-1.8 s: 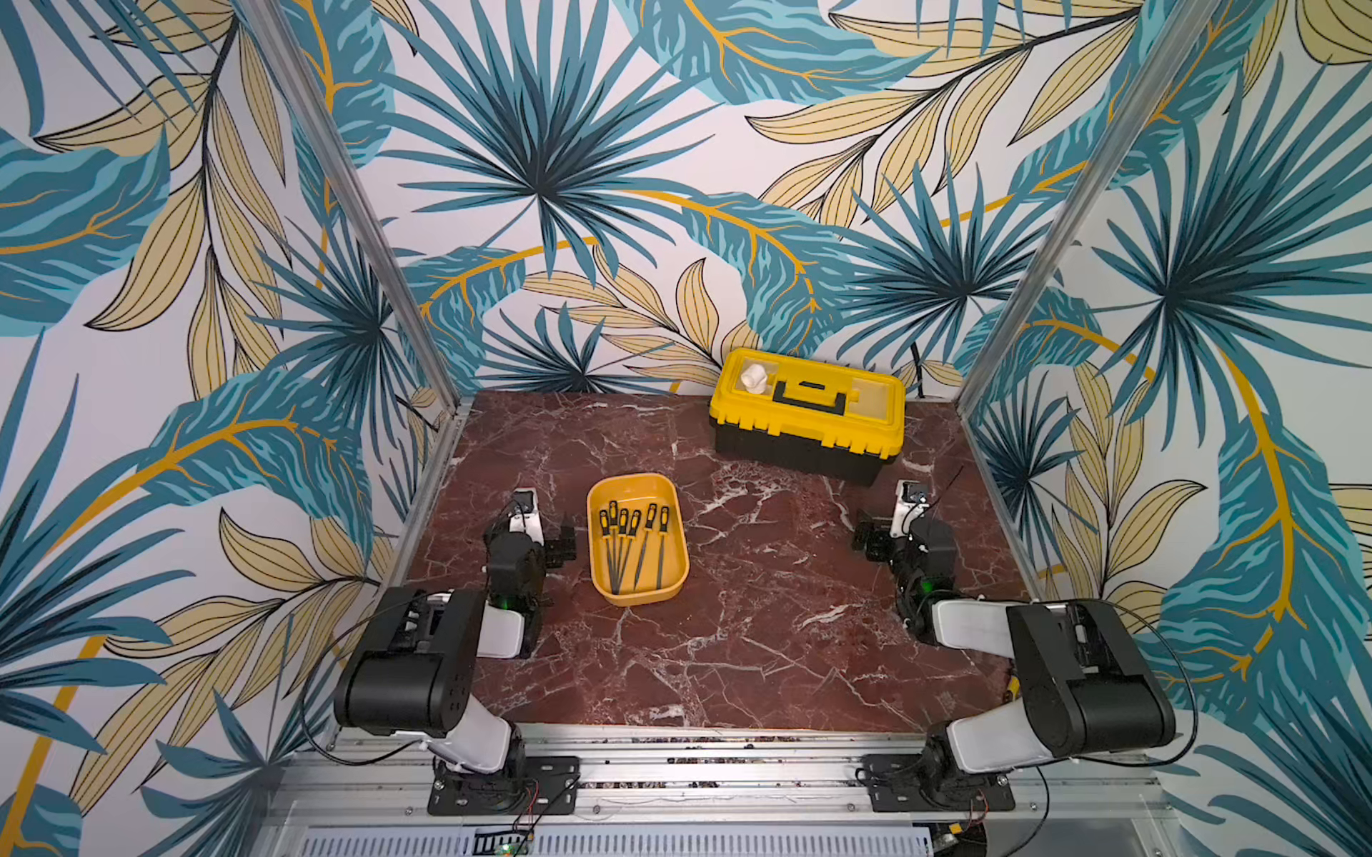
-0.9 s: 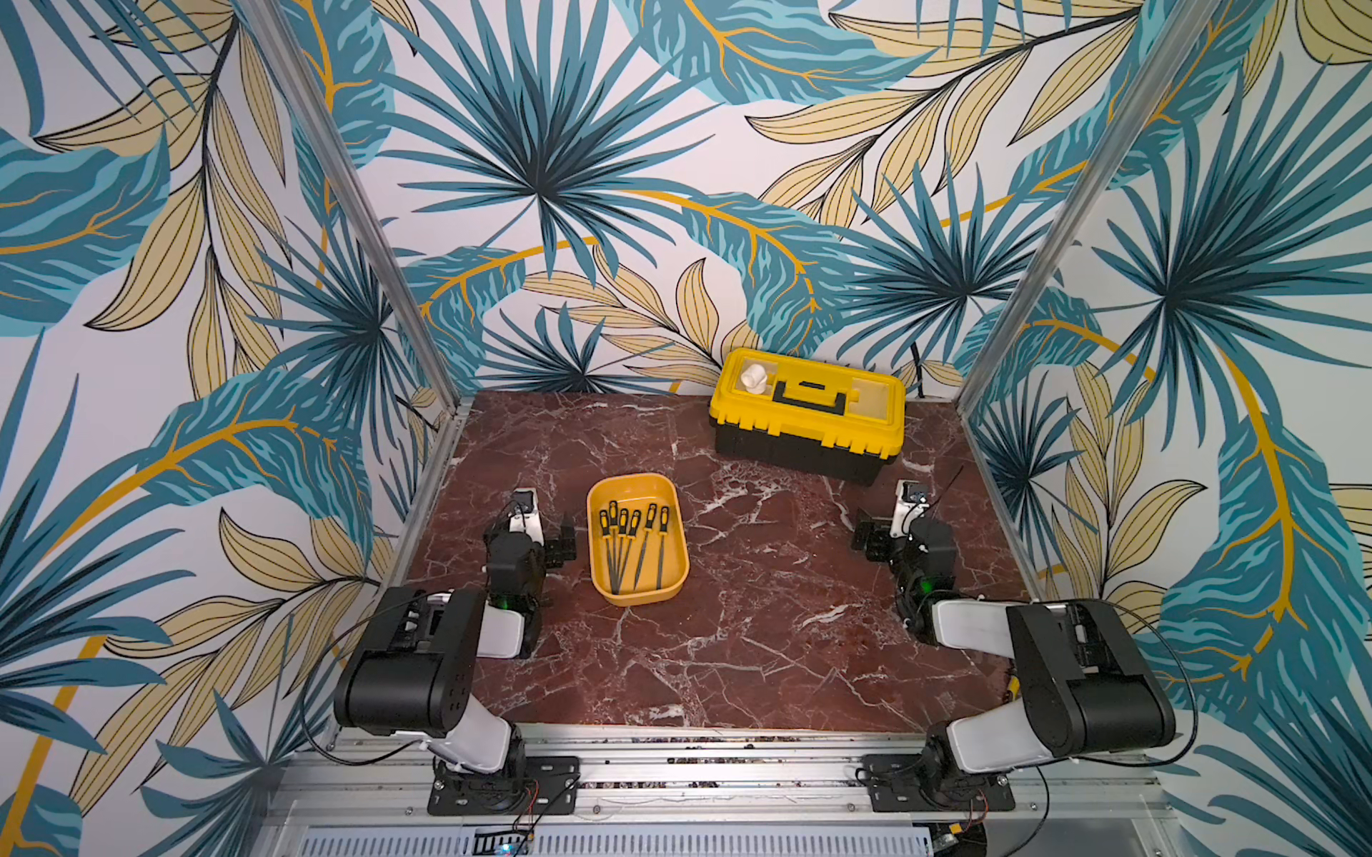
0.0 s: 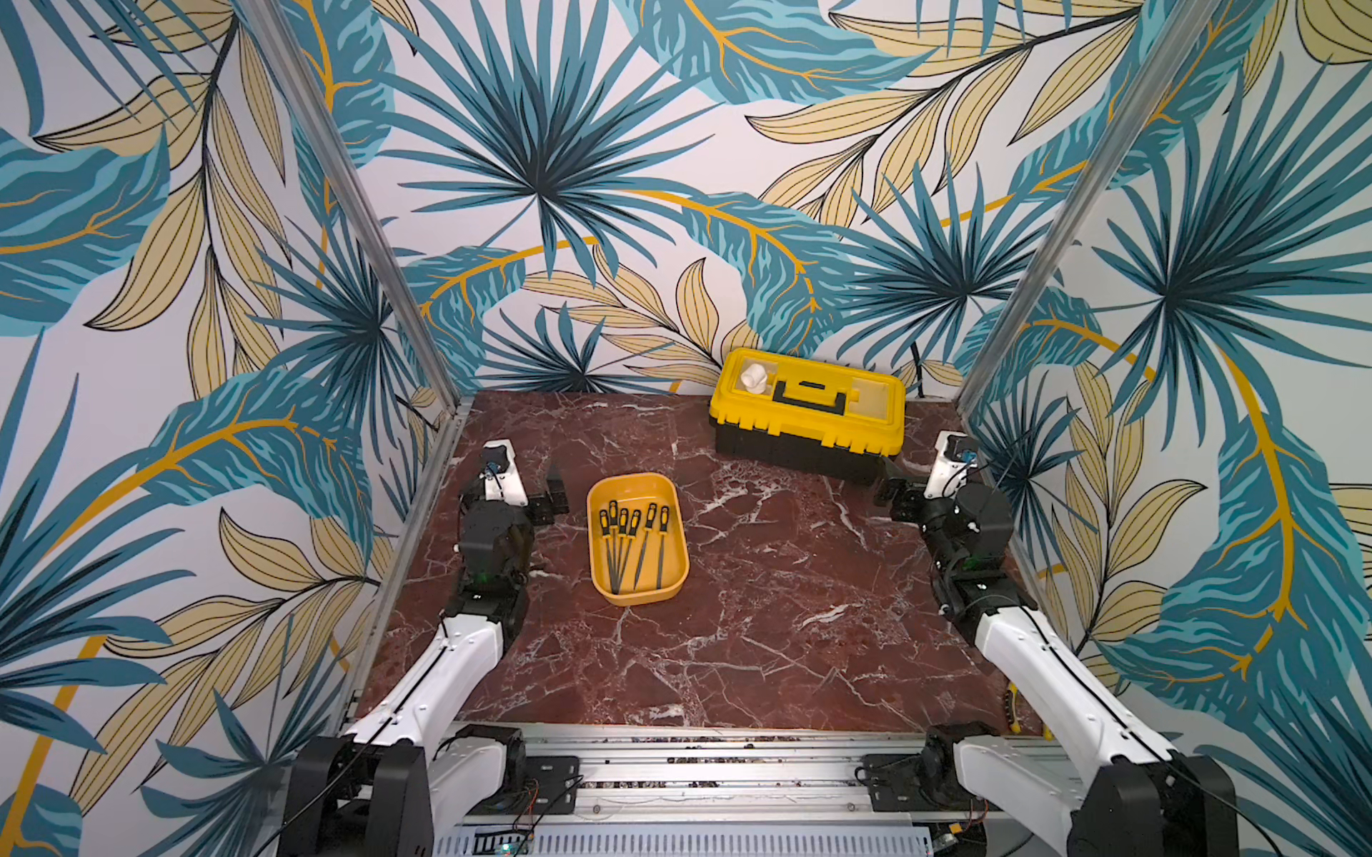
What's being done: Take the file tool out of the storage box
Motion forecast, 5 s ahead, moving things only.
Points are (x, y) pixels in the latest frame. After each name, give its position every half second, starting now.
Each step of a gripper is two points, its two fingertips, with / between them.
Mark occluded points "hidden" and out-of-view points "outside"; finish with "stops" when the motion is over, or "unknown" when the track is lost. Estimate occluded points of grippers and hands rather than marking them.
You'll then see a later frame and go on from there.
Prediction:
file with black and yellow handle: (645, 544) (645, 544) (645, 544) (645, 544) (645, 544) (645, 544) (646, 545) (649, 544) (656, 539) (685, 527) (710, 531)
left gripper: (469, 491)/(555, 480) (569, 509)/(620, 502) (637, 524)/(666, 520) (639, 527)/(666, 524) (639, 527)/(663, 525) (640, 526)/(661, 525) (643, 524)/(658, 524) (646, 519)/(657, 519) (651, 508)/(662, 507) (677, 501)/(688, 497) (703, 505)/(714, 500)
right gripper: (885, 480)/(965, 488) (857, 504)/(896, 523) (831, 525)/(846, 553) (827, 531)/(843, 562) (827, 535)/(843, 568) (826, 538)/(842, 572) (825, 538)/(840, 572) (821, 542)/(838, 575) (799, 548)/(821, 578) (760, 554)/(787, 578) (738, 555)/(763, 578)

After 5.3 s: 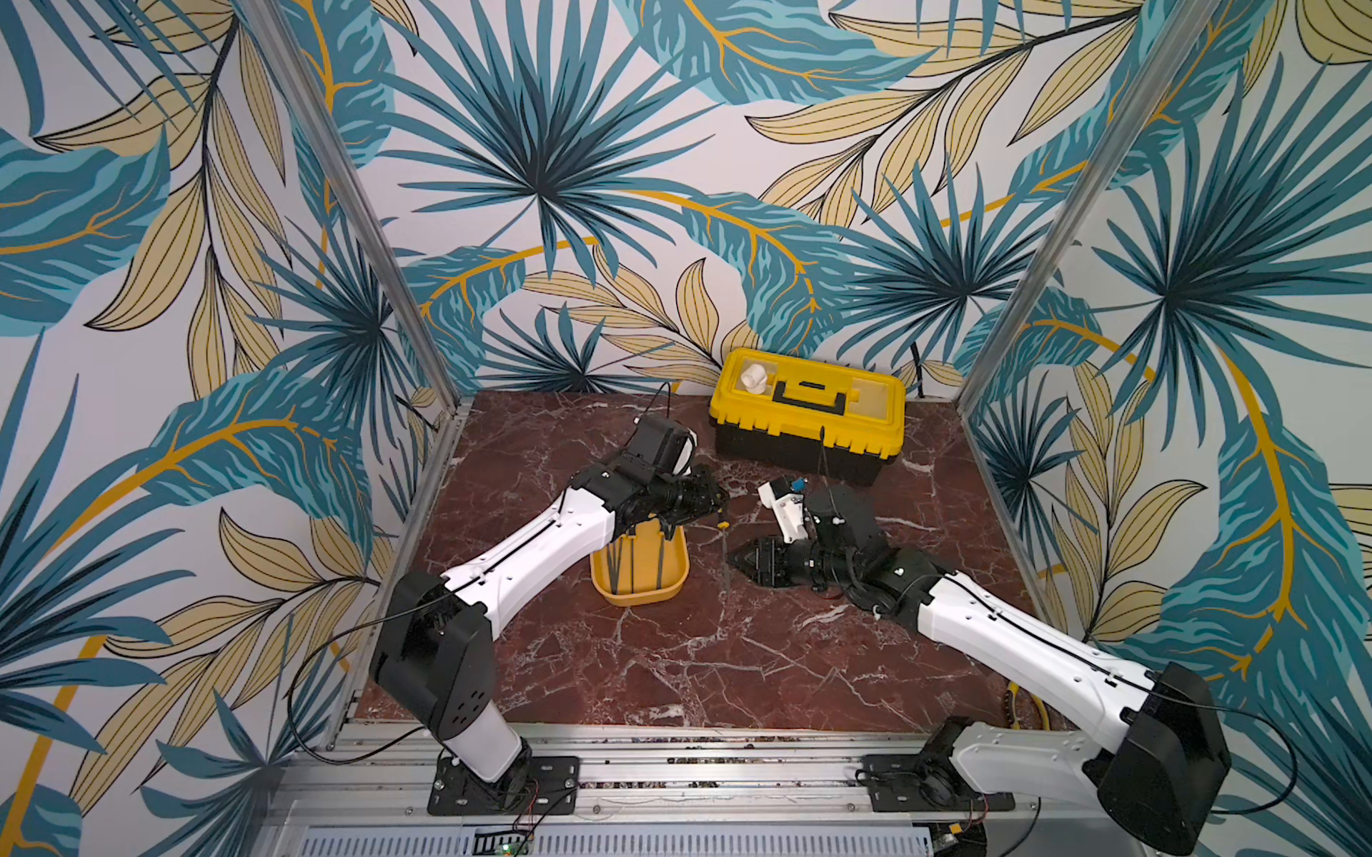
file with black and yellow handle: (722, 536) (722, 536) (723, 535) (727, 533) (738, 530) (793, 535) (830, 549) stops
left gripper: (716, 508)/(727, 501) (716, 508)/(727, 501) (716, 508)/(727, 500) (716, 507)/(730, 493) (718, 502)/(735, 478) (707, 514)/(719, 491) (691, 528)/(704, 507) (686, 538)/(701, 516) stops
right gripper: (727, 555)/(750, 578) (722, 559)/(745, 579) (724, 559)/(740, 574) (730, 559)/(738, 568) (740, 559)/(749, 568) (794, 568)/(803, 574) (825, 575)/(836, 579) stops

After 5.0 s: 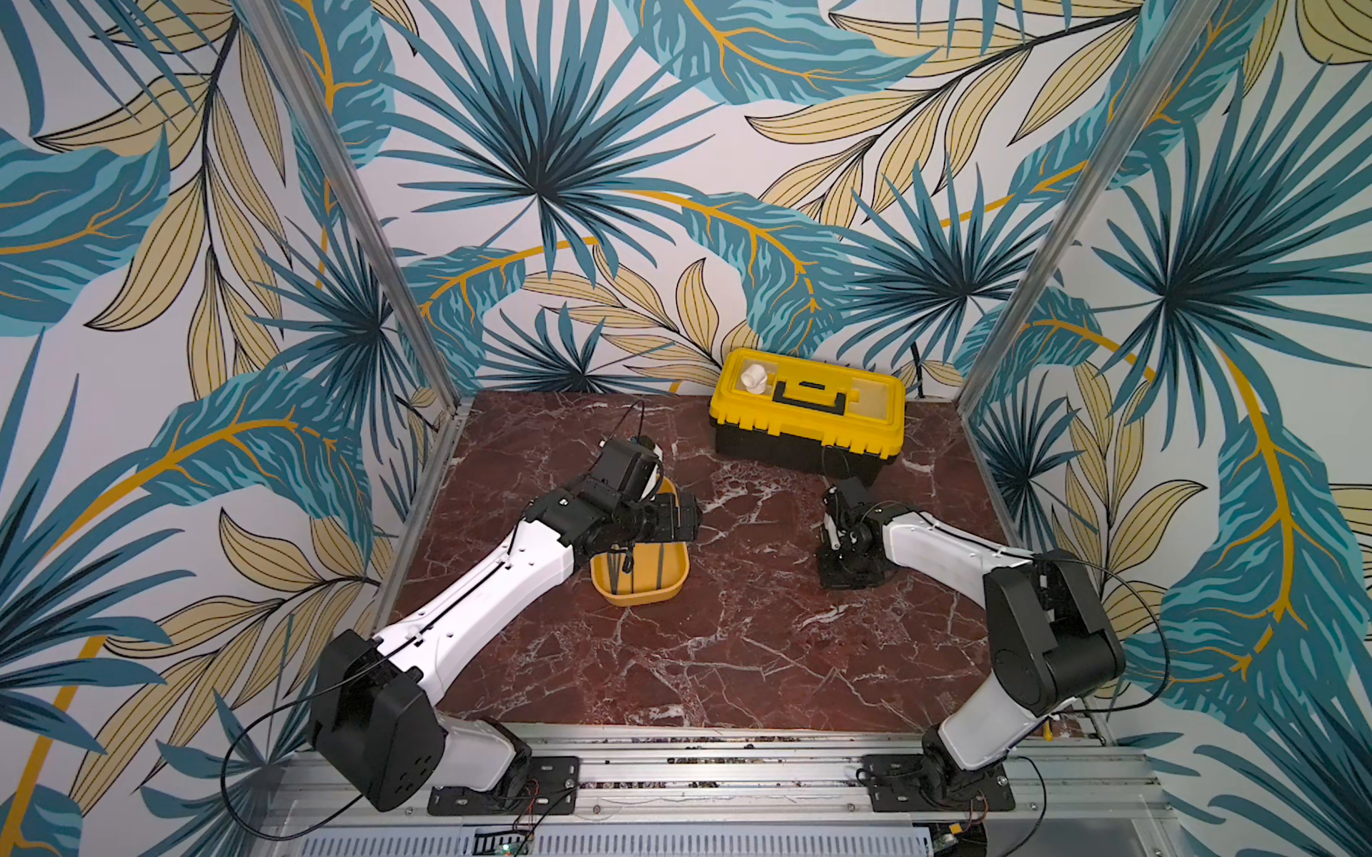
file with black and yellow handle: (635, 548) (635, 548) (635, 548) (635, 548) (634, 548) (633, 548) (639, 548) (647, 543) (662, 536) (714, 538) (716, 536)
left gripper: (684, 538)/(701, 516) (665, 540)/(689, 533) (637, 533)/(667, 527) (626, 531)/(654, 527) (626, 529)/(651, 527) (628, 527)/(647, 525) (633, 524)/(643, 524) (642, 516)/(653, 515) (660, 504)/(671, 501) (703, 508)/(714, 501) (705, 506)/(716, 499)
right gripper: (819, 572)/(843, 576) (820, 554)/(840, 570) (812, 542)/(832, 568) (808, 551)/(830, 578) (802, 553)/(827, 583) (802, 553)/(827, 585) (799, 555)/(825, 585) (782, 560)/(809, 588) (744, 563)/(772, 589) (720, 559)/(748, 581) (716, 563)/(742, 585)

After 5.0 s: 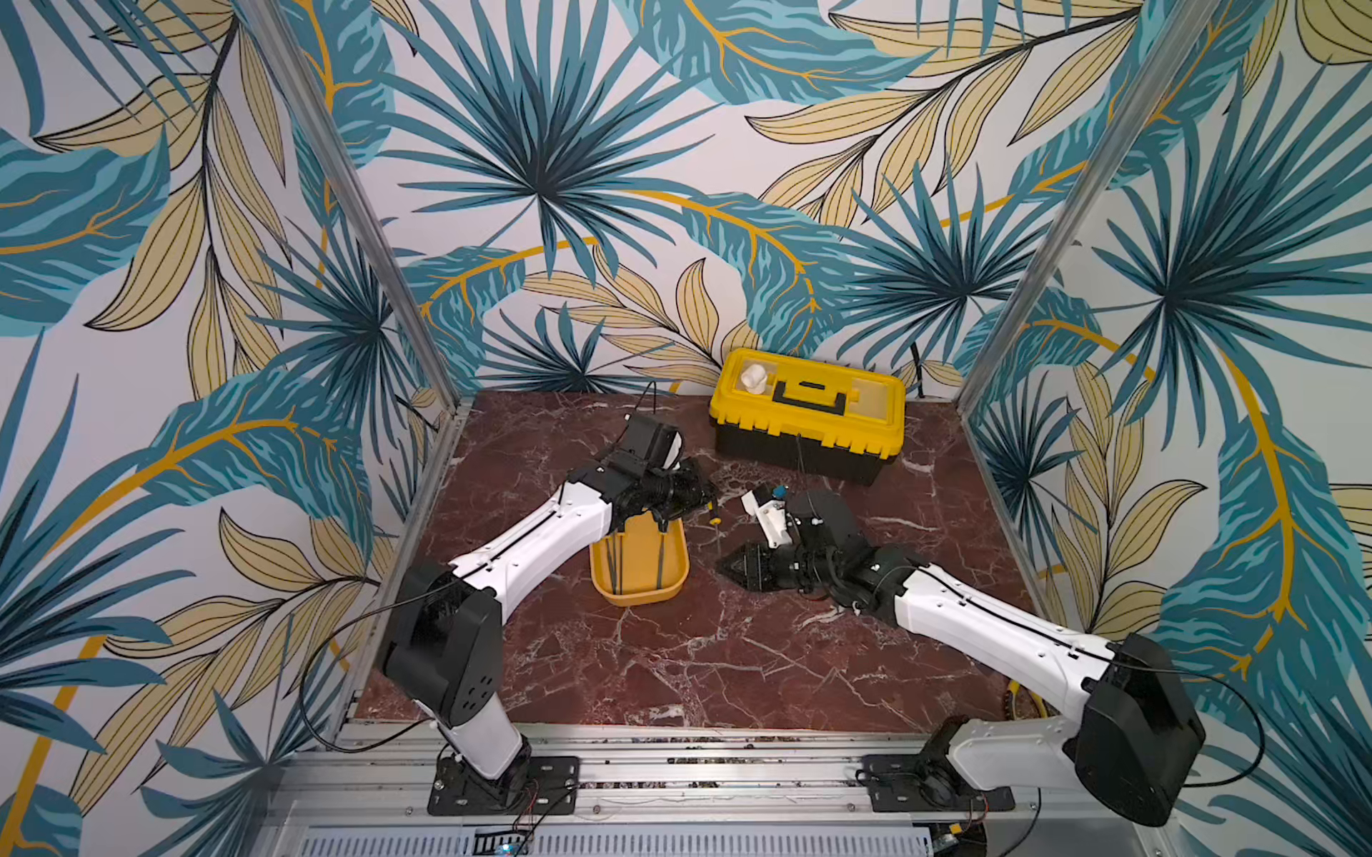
file with black and yellow handle: (716, 536) (730, 534) (744, 532) (783, 537) (815, 551) stops
left gripper: (705, 506)/(716, 499) (703, 504)/(715, 491) (700, 502)/(714, 483) (688, 506)/(703, 483) (679, 512)/(694, 491) (675, 514)/(690, 495) (671, 517)/(688, 500) (670, 522)/(688, 508) (666, 527)/(688, 517) (660, 529)/(686, 523) (654, 531)/(679, 527)
right gripper: (716, 563)/(742, 585) (731, 564)/(750, 581) (746, 565)/(758, 577) (782, 570)/(791, 577) (806, 579)/(817, 583) (806, 580)/(817, 585) (803, 578)/(816, 583) (800, 578)/(821, 585) (800, 576)/(821, 584) (804, 561)/(821, 581) (788, 548)/(805, 574)

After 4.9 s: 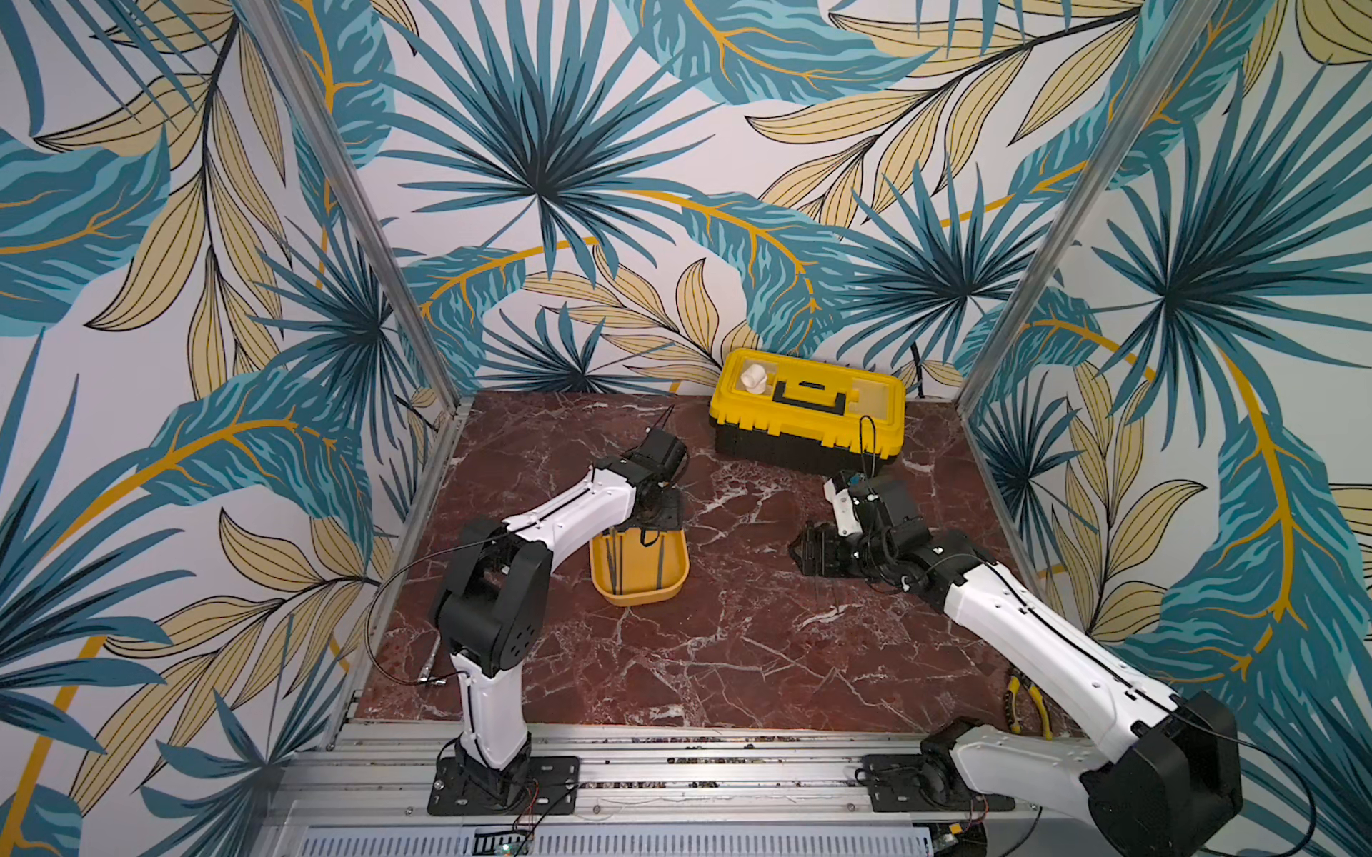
file with black and yellow handle: (662, 544) (662, 544) (662, 544) (658, 546) (655, 541) (667, 535) (688, 529) (693, 527) stops
left gripper: (654, 531)/(680, 527) (654, 529)/(677, 527) (656, 527)/(675, 525) (656, 524)/(669, 523) (652, 515)/(663, 515) (660, 507)/(671, 505) (680, 501)/(690, 497) (684, 499)/(695, 495) stops
right gripper: (789, 546)/(806, 572) (782, 553)/(802, 581) (782, 559)/(804, 587) (782, 559)/(804, 587) (776, 557)/(799, 583) (742, 550)/(770, 575) (705, 548)/(735, 570) (699, 559)/(724, 578) (699, 559)/(717, 575) stops

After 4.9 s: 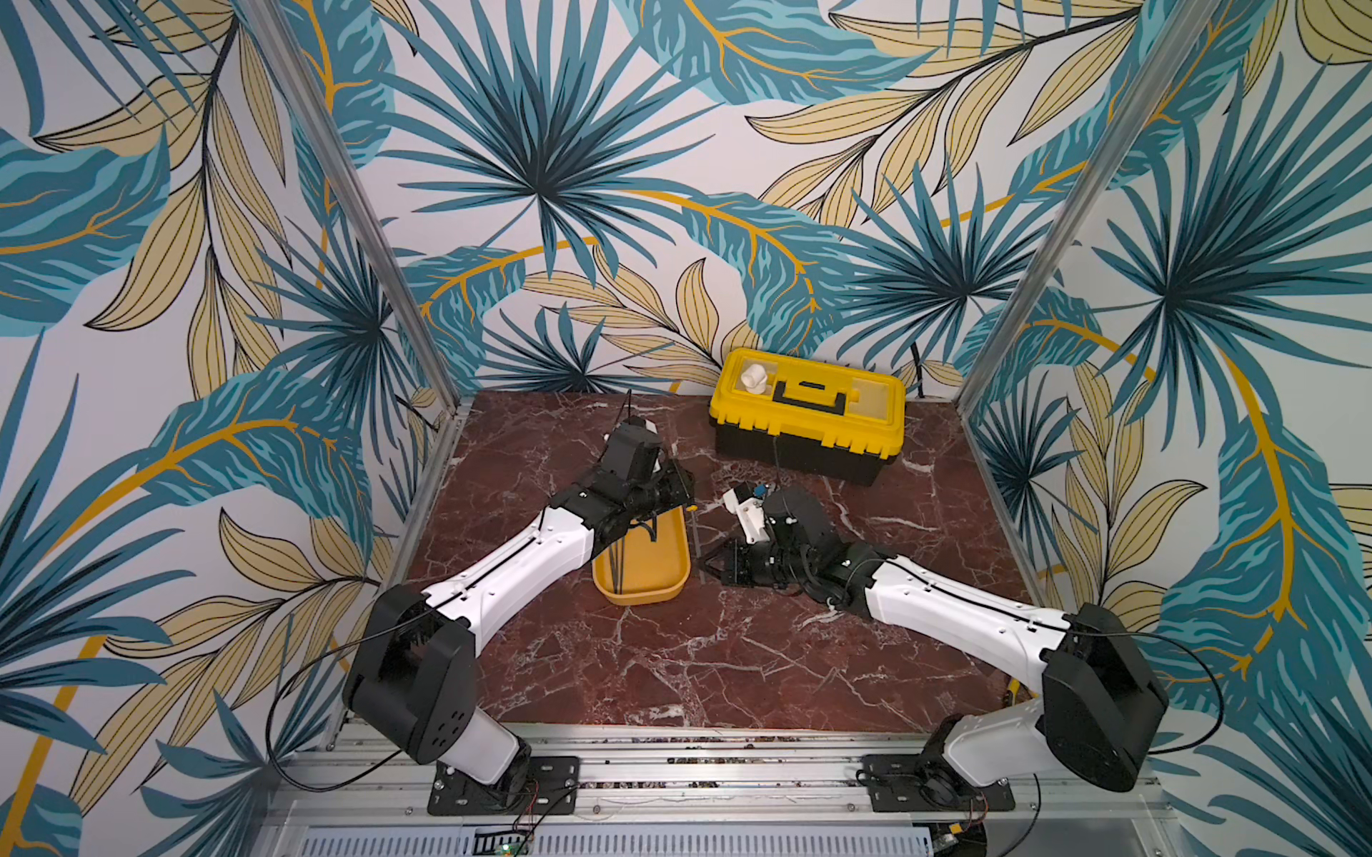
file with black and yellow handle: (697, 527) (720, 525) (765, 540) (783, 552) (787, 557) (789, 559) stops
left gripper: (684, 499)/(697, 491) (686, 488)/(701, 463) (675, 499)/(688, 476) (670, 506)/(683, 483) (667, 509)/(681, 487) (658, 513)/(677, 495) (644, 519)/(670, 509) (628, 524)/(657, 518) (617, 527)/(644, 524) (615, 527)/(638, 525) (619, 525)/(632, 525)
right gripper: (699, 559)/(707, 568) (722, 563)/(731, 572) (763, 578)/(772, 583) (779, 583)/(788, 588) (781, 586)/(793, 590) (782, 586)/(797, 592) (781, 585)/(801, 593) (770, 576)/(790, 595) (762, 577)/(782, 605) stops

